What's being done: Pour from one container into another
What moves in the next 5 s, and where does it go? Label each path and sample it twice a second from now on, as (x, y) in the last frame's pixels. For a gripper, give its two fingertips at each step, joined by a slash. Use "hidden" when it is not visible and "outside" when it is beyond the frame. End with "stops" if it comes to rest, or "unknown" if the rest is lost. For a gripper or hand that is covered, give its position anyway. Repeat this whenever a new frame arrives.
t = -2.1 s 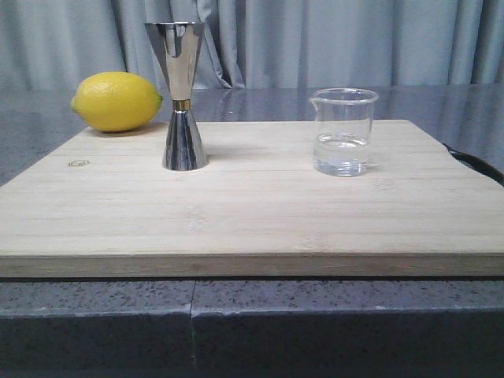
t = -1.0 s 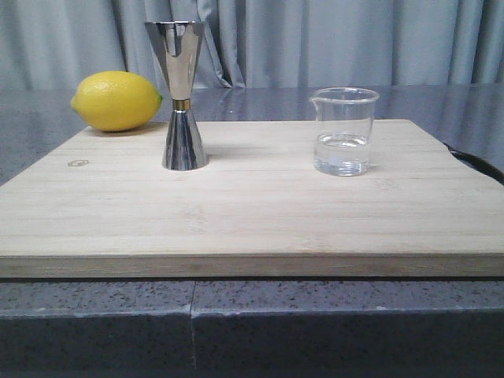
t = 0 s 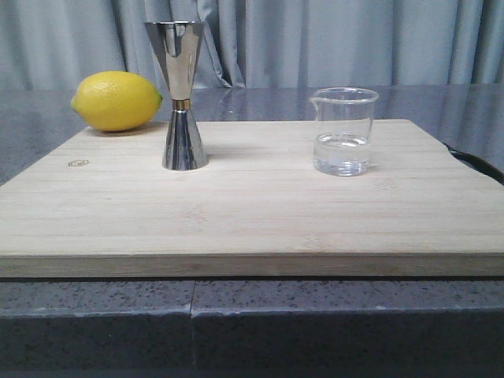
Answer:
robot's left gripper: outside outside outside outside outside outside/(17, 106) (97, 94)/(105, 92) (156, 98)/(163, 100) (199, 108)/(209, 110) (214, 91)/(223, 93) (217, 91)/(222, 93)

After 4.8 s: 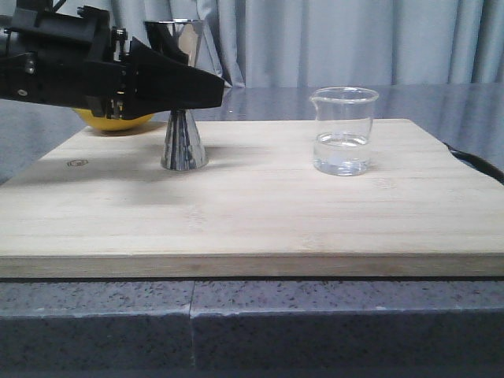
steel jigger: (180, 94) (180, 84) (180, 62) (180, 54) stops
small glass beaker: (343, 132) (343, 132) (343, 132) (343, 132) (343, 132) (343, 132) (343, 132) (343, 132) (339, 132) (335, 69) hidden
robot's left gripper: (217, 91)/(223, 93) (217, 82)/(223, 83) (219, 50)/(224, 49) stops
robot's right gripper: outside outside outside outside outside (365, 38)/(425, 29) (315, 117)/(370, 103) (298, 135)/(350, 122) (307, 136)/(344, 127) (312, 82)/(349, 75) outside

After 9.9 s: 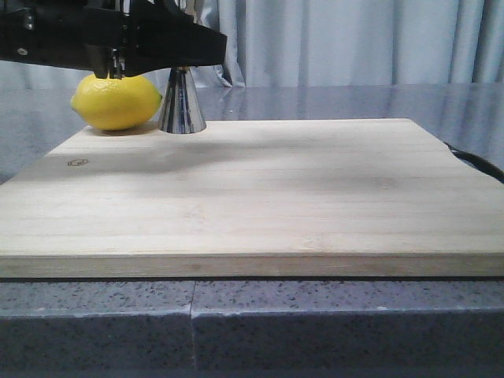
small glass beaker: hidden hidden hidden hidden hidden hidden hidden (407, 31) (374, 86) (374, 92) (374, 99)
robot's right gripper: outside outside outside outside outside outside outside (386, 34)/(421, 27) (351, 104)/(382, 98) (347, 112)/(377, 107) (351, 124)/(385, 114)

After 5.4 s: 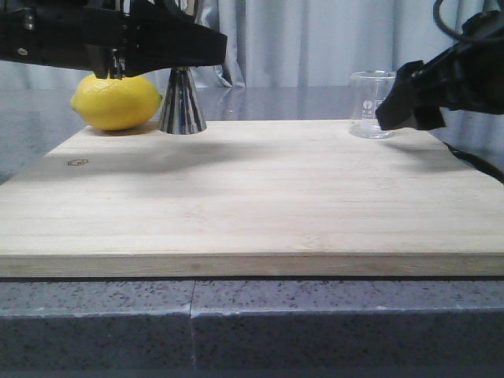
steel jigger: (180, 55) (181, 56) (181, 58) (181, 60) (188, 81) (190, 90) stops
robot's left gripper: (219, 51)/(224, 50) (219, 51)/(224, 50) (220, 51)/(225, 50) (219, 55)/(225, 54) (227, 82)/(232, 81) (228, 87)/(233, 86) (223, 94)/(236, 96) (166, 73)/(184, 82) outside outside outside
robot's right gripper: (384, 118)/(434, 101) outside outside outside outside outside outside outside outside stops

